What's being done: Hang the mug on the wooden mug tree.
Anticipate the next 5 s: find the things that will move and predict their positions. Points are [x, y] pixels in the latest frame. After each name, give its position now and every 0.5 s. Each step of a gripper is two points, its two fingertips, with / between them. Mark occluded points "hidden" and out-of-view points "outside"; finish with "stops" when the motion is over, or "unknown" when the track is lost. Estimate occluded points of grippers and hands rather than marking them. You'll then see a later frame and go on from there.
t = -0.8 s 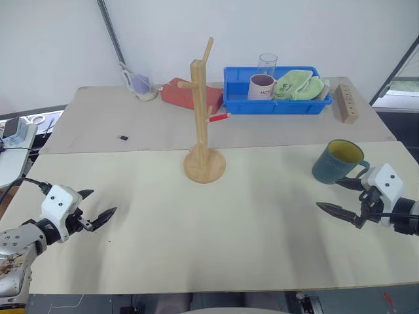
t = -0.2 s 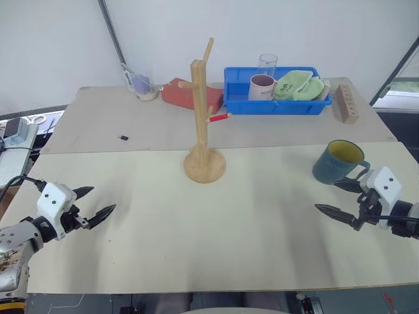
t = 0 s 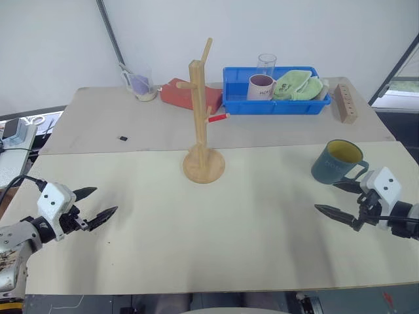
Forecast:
teal mug with yellow interior: [339, 162] [339, 162] [339, 162] [339, 162] [336, 161] [320, 156] [288, 148] [255, 139] [233, 135] [224, 136] [215, 140]
left gripper: [98, 188]/[118, 207] [192, 164]/[199, 198] [230, 168]/[231, 206] [244, 170]/[244, 208] [244, 169]/[244, 208] [234, 167]/[235, 204] [207, 163]/[213, 196] [180, 158]/[191, 188] [172, 153]/[184, 183] [173, 148]/[187, 178] [172, 143]/[187, 172]
right gripper: [314, 205]/[333, 184] [313, 201]/[342, 192] [340, 187]/[357, 189] [349, 175]/[361, 179] [348, 169]/[357, 168] [332, 159]/[338, 157] [295, 139]/[299, 135] [258, 118]/[259, 113] [233, 108]/[233, 102] [222, 110]/[221, 103] [226, 120]/[222, 94]

